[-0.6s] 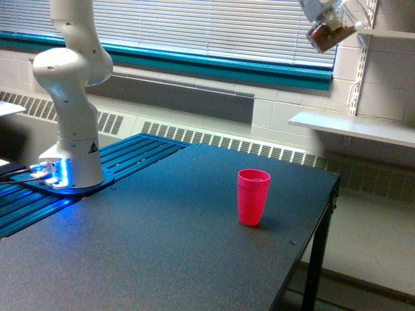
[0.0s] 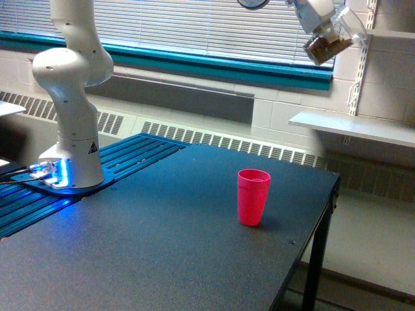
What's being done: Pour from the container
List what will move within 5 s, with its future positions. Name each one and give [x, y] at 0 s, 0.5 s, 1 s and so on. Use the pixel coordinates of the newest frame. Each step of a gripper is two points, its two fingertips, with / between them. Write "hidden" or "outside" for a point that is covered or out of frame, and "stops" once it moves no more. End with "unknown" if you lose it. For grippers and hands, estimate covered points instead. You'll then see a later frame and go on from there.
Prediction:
clear plastic jar: [335, 36] [317, 46] [296, 59] [263, 83] [239, 105] [225, 122] [220, 134] [221, 140] [224, 143] stops
brown nuts: [326, 49] [309, 60] [288, 74] [256, 98] [232, 118] [217, 135] [213, 146] [215, 151] [217, 154] stops
gripper: [331, 43]/[330, 44] [321, 51]/[320, 52] [293, 68]/[292, 69] [259, 92]/[258, 93] [235, 114]/[235, 115] [221, 130]/[221, 131] [216, 141]/[215, 141] [218, 148]/[217, 148] stops

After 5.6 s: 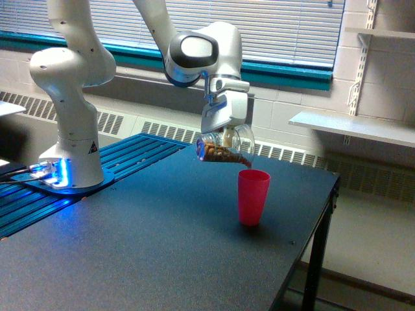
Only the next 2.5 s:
clear plastic jar: [226, 145] [228, 144] [227, 142] [226, 141] [226, 136] [226, 132]
brown nuts: [222, 154] [223, 154] [225, 154] [227, 154] [240, 161] hidden
gripper: [223, 150]/[221, 150] [224, 149]/[223, 149] [223, 147]/[222, 148] [223, 145]/[221, 145] [223, 139]/[222, 140] [223, 134]/[221, 135]

